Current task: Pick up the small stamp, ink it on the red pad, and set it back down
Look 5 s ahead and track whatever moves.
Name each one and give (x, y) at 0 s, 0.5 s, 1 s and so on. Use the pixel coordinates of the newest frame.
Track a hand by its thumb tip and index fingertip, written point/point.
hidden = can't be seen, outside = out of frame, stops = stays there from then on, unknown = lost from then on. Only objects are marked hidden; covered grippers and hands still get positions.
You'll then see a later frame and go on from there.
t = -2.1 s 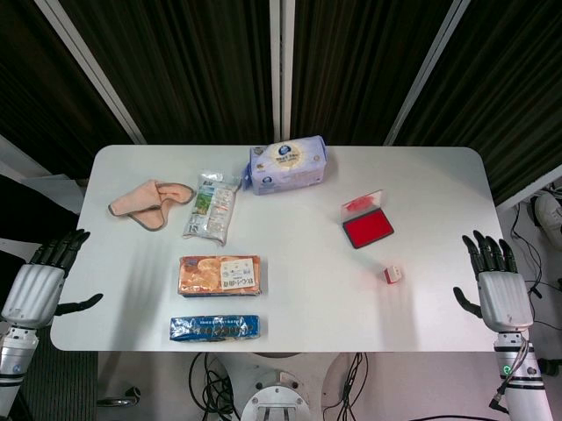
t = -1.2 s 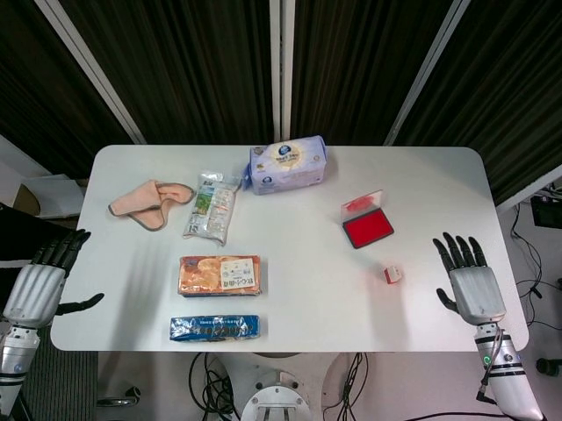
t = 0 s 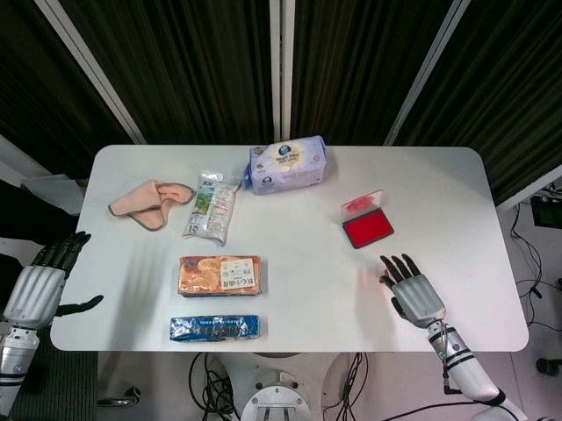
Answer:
right robot hand: (393, 298)/(380, 280) (400, 295)/(390, 279) (406, 294)/(395, 278) (410, 294)/(400, 278) (412, 295)/(403, 280) (414, 296)/(405, 282) (409, 296)/(405, 291) (420, 291)/(408, 247) (408, 285)/(401, 259) (402, 284)/(397, 264) (397, 282)/(395, 267)
bystander's human hand: outside outside outside outside (5, 158)/(18, 155) (11, 140)/(28, 139) (37, 183)/(54, 189) outside outside outside outside

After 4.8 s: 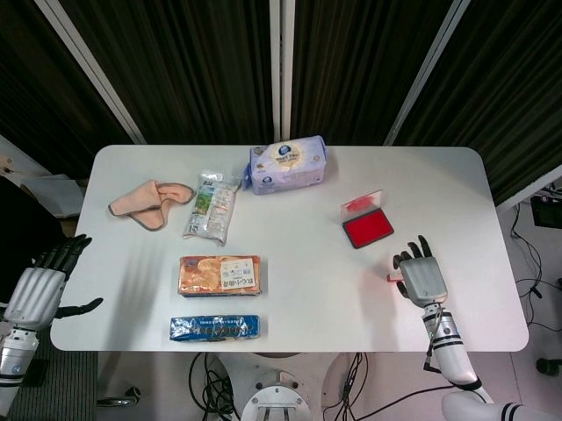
small red and white stamp: (397, 276) (397, 276) (397, 276) (396, 275) (396, 275) (397, 269) (393, 248) (383, 224) (379, 223) stops
right robot hand: (398, 282)/(395, 267) (397, 282)/(394, 268) (395, 279)/(393, 268) (395, 278)/(393, 268) (395, 277)/(393, 268) (395, 273)/(394, 264) (390, 253)/(391, 243) (378, 230)/(378, 218) (375, 228)/(373, 217) stops

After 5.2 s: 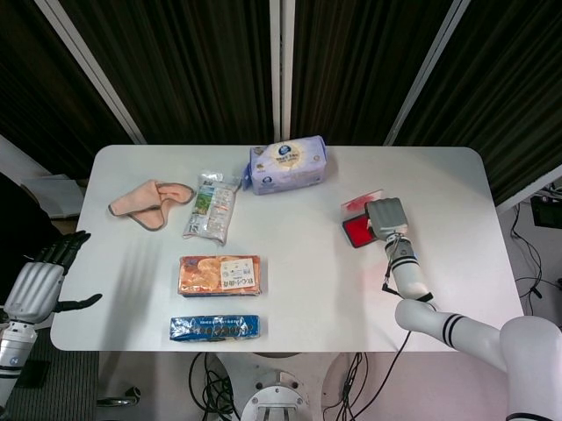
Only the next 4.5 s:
small red and white stamp: (375, 223) (375, 223) (373, 220) (384, 238) (386, 263) (383, 271) stops
right robot hand: (371, 228)/(369, 217) (371, 228)/(369, 217) (367, 225)/(366, 214) (378, 242)/(379, 232) (383, 266)/(382, 256) (380, 275)/(378, 265) (379, 274)/(377, 265) (380, 274)/(376, 265) (382, 276)/(372, 257) (407, 279)/(397, 235)

